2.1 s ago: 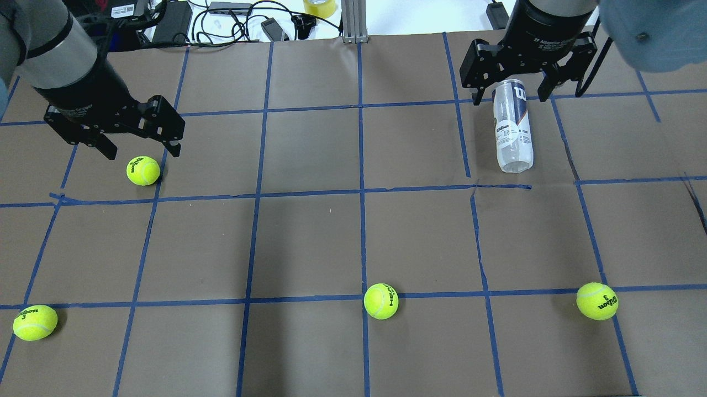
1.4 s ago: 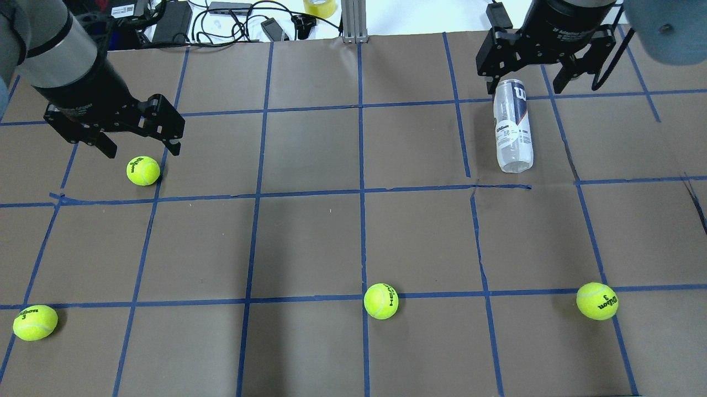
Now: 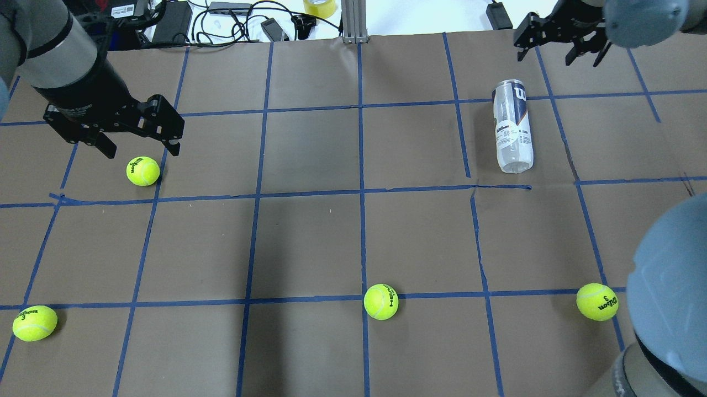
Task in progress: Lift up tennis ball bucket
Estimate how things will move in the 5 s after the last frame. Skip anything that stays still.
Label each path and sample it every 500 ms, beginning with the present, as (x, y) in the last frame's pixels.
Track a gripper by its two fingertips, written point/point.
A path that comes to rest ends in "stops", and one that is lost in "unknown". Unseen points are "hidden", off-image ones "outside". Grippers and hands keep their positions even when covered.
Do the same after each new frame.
clear tennis ball can: (513, 126) (513, 126) (513, 126) (513, 126) (512, 126) (511, 126) (441, 123) (375, 135) (354, 150) (346, 163) (342, 162)
robot's left gripper: (116, 153)/(175, 150) (116, 147)/(174, 145) (116, 149)/(174, 147) (116, 155)/(174, 153) (110, 153)/(169, 150) (110, 152)/(169, 149) (105, 150)/(164, 146) (92, 145)/(151, 139) (93, 146)/(149, 138) (91, 148)/(148, 141) (85, 151)/(142, 144)
robot's right gripper: (524, 58)/(568, 63) (493, 80)/(532, 79) (489, 91)/(526, 93) (489, 95)/(525, 99) (487, 95)/(522, 98) (484, 91)/(514, 92) (399, 96)/(427, 83) (315, 131)/(330, 104) (300, 160)/(305, 130) (298, 172)/(304, 139) (305, 138)/(317, 103)

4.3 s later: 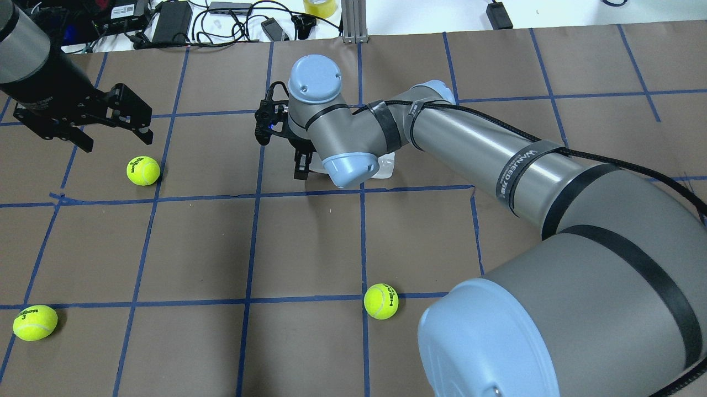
clear tennis ball can: (347, 163) (343, 163) (340, 162) (340, 162) (340, 162) (341, 162) (343, 161) (345, 161) (351, 157) (324, 138) (284, 106)
robot's left gripper: (92, 147)/(148, 140) (87, 151)/(144, 144) (82, 150)/(139, 142) (145, 131)/(191, 116) (224, 122)/(259, 108) (268, 140)/(299, 126) (287, 154)/(316, 138) (302, 160)/(329, 140) (317, 155)/(330, 145) (304, 113)/(309, 108) (272, 62)/(274, 60)
robot's right gripper: (299, 170)/(304, 141) (292, 157)/(300, 122) (349, 108)/(372, 76) (452, 73)/(498, 42) (497, 72)/(553, 54) (528, 71)/(586, 68) (512, 77)/(572, 79) (505, 78)/(568, 79) (515, 76)/(581, 77) (522, 78)/(590, 78) (520, 77)/(588, 78)

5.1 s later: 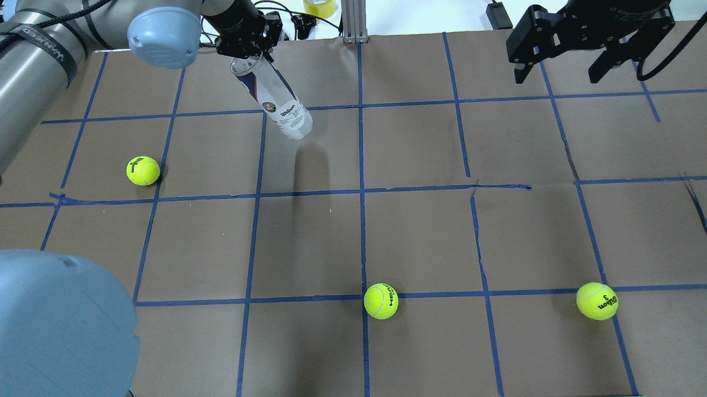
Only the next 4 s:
clear tennis ball can: (273, 97) (283, 105) (294, 115) stops
robot's left gripper: (267, 60)/(270, 58) (291, 68)/(293, 68) (302, 86)/(304, 86) (295, 85)/(320, 85) (257, 66)/(306, 65) (171, 70)/(226, 68) (144, 97)/(202, 91) (134, 106)/(192, 103) (125, 107)/(183, 104)
robot's right gripper: (520, 77)/(588, 78) (518, 81)/(586, 81) (515, 90)/(581, 91) stops

